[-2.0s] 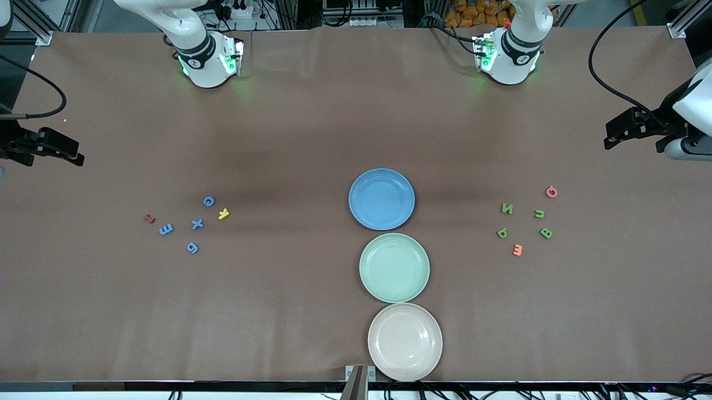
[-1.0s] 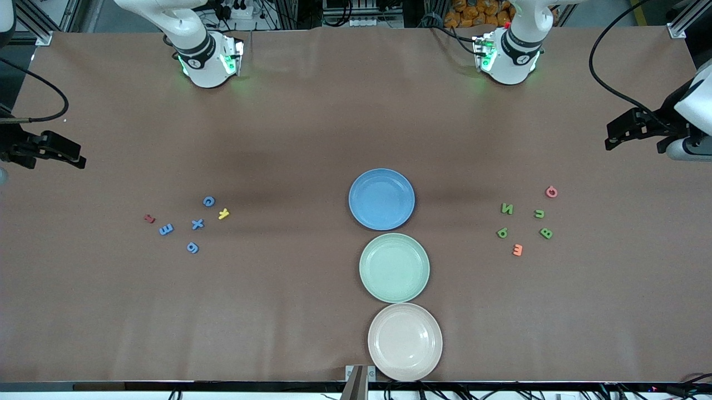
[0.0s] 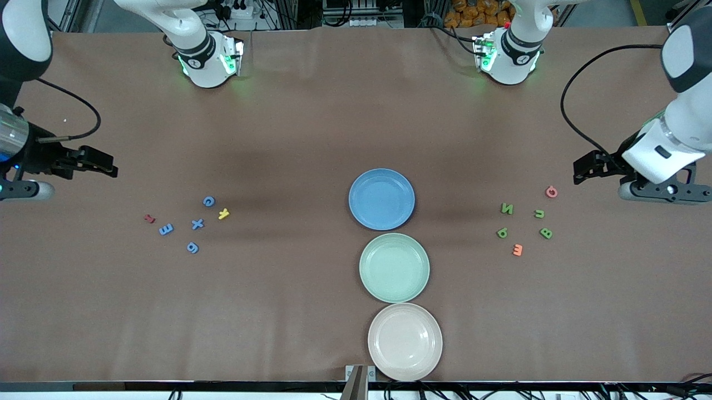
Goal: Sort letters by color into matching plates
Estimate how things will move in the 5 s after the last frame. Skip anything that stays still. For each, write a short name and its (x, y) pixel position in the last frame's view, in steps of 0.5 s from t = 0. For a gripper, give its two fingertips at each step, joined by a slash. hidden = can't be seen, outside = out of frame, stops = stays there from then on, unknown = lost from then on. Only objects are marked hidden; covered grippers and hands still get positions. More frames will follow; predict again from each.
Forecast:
robot's left gripper: (576, 181)/(619, 185) (558, 193)/(597, 196) (547, 197)/(584, 201) (528, 201)/(562, 205) (510, 207)/(542, 212) (495, 204)/(524, 208) (491, 204)/(518, 208) (494, 205)/(520, 210) (494, 204)/(517, 210) (500, 204)/(522, 210) (500, 205)/(519, 210)
robot's right gripper: (75, 175)/(115, 173) (102, 194)/(138, 192) (138, 218)/(171, 216) (164, 235)/(194, 234) (167, 239)/(196, 239) (173, 242)/(201, 242) (177, 245)/(203, 245) (183, 247)/(199, 246) (185, 249)/(198, 248) stops

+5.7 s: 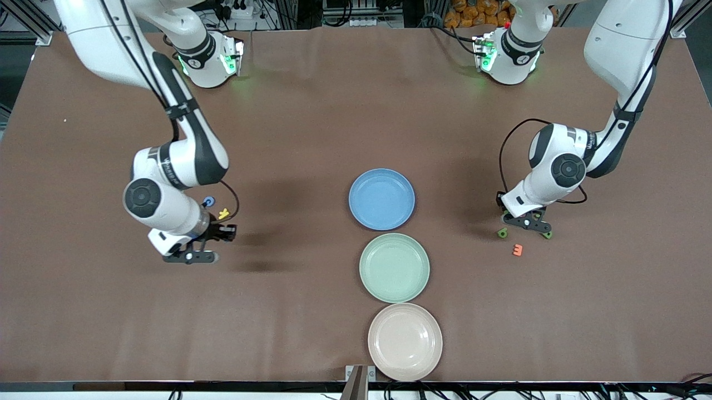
robot's left gripper: (503, 208)/(514, 211) (503, 209)/(513, 211) (494, 217)/(505, 220) (484, 230)/(495, 233) (461, 238)/(472, 241) (425, 243)/(436, 245) (398, 242)/(409, 244) (393, 242)/(421, 248) (441, 251)/(472, 259) (467, 240)/(496, 251) (475, 226)/(502, 237)
robot's right gripper: (220, 237)/(232, 237) (268, 225)/(280, 222) (327, 207)/(338, 203) (368, 198)/(377, 192) (371, 196)/(387, 185) (350, 209)/(376, 194) (276, 228)/(305, 210) (191, 242)/(224, 231) (154, 238)/(186, 243) (143, 234)/(171, 248) (154, 238)/(167, 264)

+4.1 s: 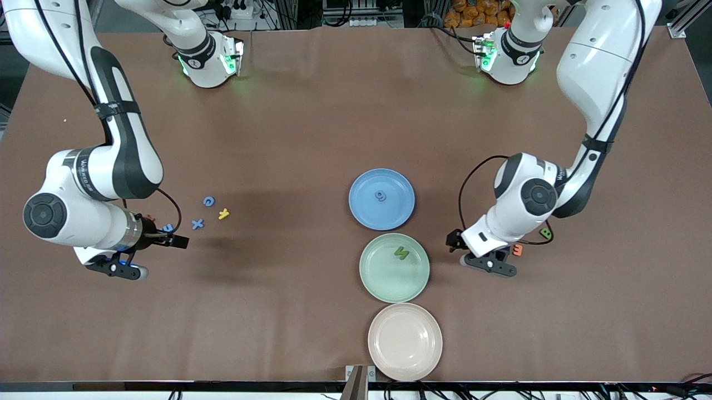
robot's left gripper: (450, 250)/(480, 259) (469, 237)/(498, 248) (477, 225)/(504, 237) (485, 227)/(511, 238) (487, 225)/(511, 236) (487, 224)/(508, 233) (489, 225)/(507, 233) (493, 230)/(504, 234) (496, 236)/(505, 239) (476, 243)/(486, 247) (443, 243)/(452, 247)
robot's right gripper: (154, 236)/(185, 243) (142, 235)/(167, 252) (158, 239)/(169, 265) (175, 230)/(184, 256) (188, 222)/(197, 246) (191, 215)/(200, 239) (197, 216)/(205, 233) (197, 217)/(203, 229) stops

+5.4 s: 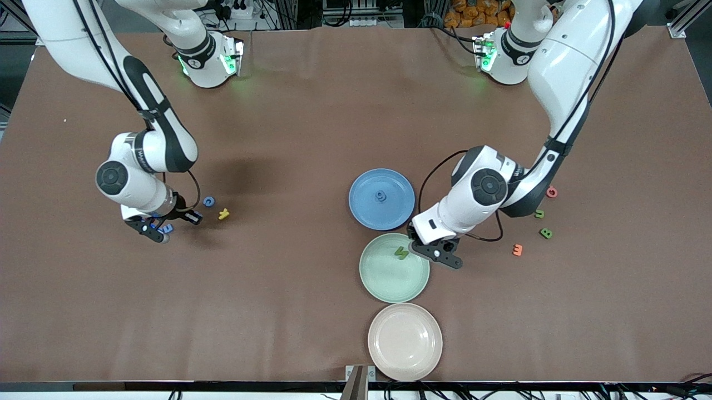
robot's left gripper: (415, 244)/(424, 248) (398, 250)/(407, 254) (398, 254)/(421, 262) (432, 254)/(462, 266) (477, 249)/(506, 262) (503, 239)/(529, 256) (519, 231)/(544, 250) (526, 225)/(550, 245) (534, 225)/(559, 244) stops
robot's right gripper: (191, 216)/(199, 220) (190, 224)/(200, 226) (250, 219)/(261, 217) (308, 212)/(318, 208) (353, 203)/(362, 197) (363, 200)/(380, 188) (332, 210)/(358, 194) (256, 233)/(285, 219) (189, 226)/(222, 222) (167, 214)/(197, 221) (178, 204)/(203, 216)

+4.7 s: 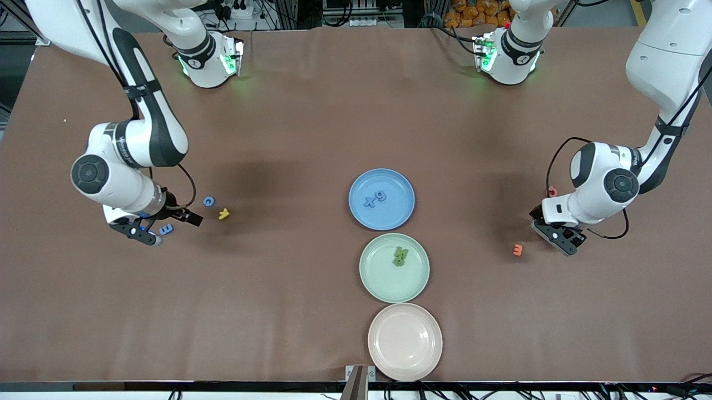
green letter B: hidden hidden hidden hidden hidden (546, 243) (502, 244) (464, 244) hidden hidden (397, 246)
robot's left gripper: (534, 225)/(557, 244) (536, 225)/(558, 243) (539, 227)/(557, 241) (541, 229)/(553, 240) (544, 232)/(553, 239) (547, 243)/(557, 250) (504, 247)/(515, 254) (452, 241)/(463, 246) (409, 236)/(420, 240) (399, 241)/(411, 245) (402, 247)/(428, 255)
robot's right gripper: (172, 210)/(198, 221) (181, 199)/(204, 212) (187, 197)/(206, 212) (190, 193)/(209, 208) (195, 193)/(213, 207) (203, 197)/(214, 205) (205, 199)/(213, 204) (204, 200)/(213, 202) (209, 209)/(220, 206) (256, 214)/(267, 208) (315, 209)/(324, 201)

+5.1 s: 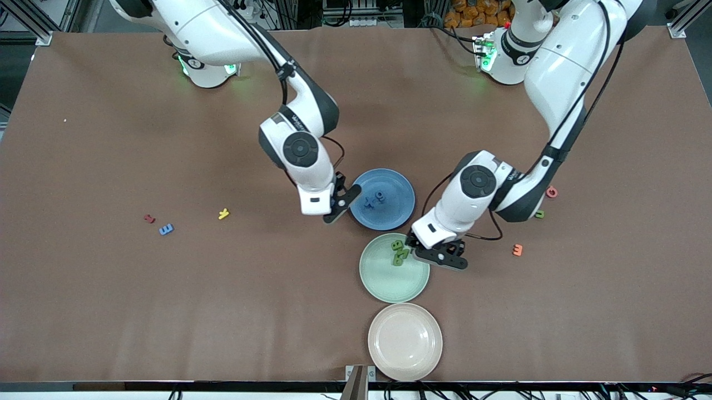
robot's left gripper: (412, 251)/(439, 259) (468, 243)/(494, 252) (499, 224)/(523, 232) (513, 218)/(535, 227) (518, 211)/(540, 220) (530, 207)/(552, 217) (532, 206)/(553, 216) (534, 207)/(554, 215) (533, 206)/(552, 214) stops
robot's right gripper: (326, 206)/(334, 198) (354, 197)/(361, 189) (366, 193)/(374, 184) (353, 207)/(372, 184) (285, 232)/(312, 212) (187, 250)/(220, 238) (150, 246)/(183, 250) (137, 247)/(156, 271) (143, 238)/(153, 264) (148, 222)/(156, 247) (150, 219)/(158, 244)

